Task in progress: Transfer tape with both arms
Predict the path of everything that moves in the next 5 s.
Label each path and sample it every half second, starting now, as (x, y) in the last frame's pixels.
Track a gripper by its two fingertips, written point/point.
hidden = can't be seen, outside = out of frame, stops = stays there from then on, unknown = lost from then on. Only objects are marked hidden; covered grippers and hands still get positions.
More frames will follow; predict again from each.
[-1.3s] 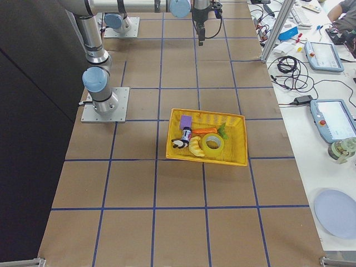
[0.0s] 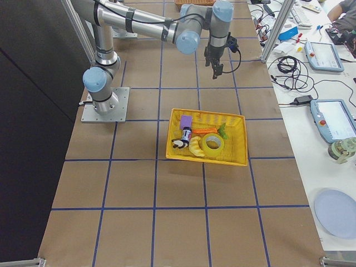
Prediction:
yellow tape roll: (212, 145) (212, 145) (212, 145) (212, 145) (208, 120) (204, 92) (199, 65) (194, 55) (189, 50) (186, 47) (186, 47)
right gripper: (215, 78)/(207, 66) (221, 111)/(211, 98) (222, 136)/(212, 124) (213, 140)/(208, 136) (208, 116)/(205, 113) (204, 88)/(202, 85) (199, 60)/(198, 58) (198, 51)/(197, 47) (198, 46)/(197, 41) (199, 47)/(197, 41) (201, 53)/(199, 45)

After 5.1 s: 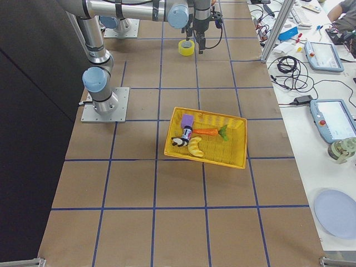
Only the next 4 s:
yellow tape roll: (186, 47) (187, 49) (190, 43) (196, 23) hidden hidden hidden hidden hidden
left gripper: (188, 43)/(188, 36) (188, 45)/(187, 41) (190, 40)/(189, 36) (196, 20)/(195, 17) outside outside outside outside outside

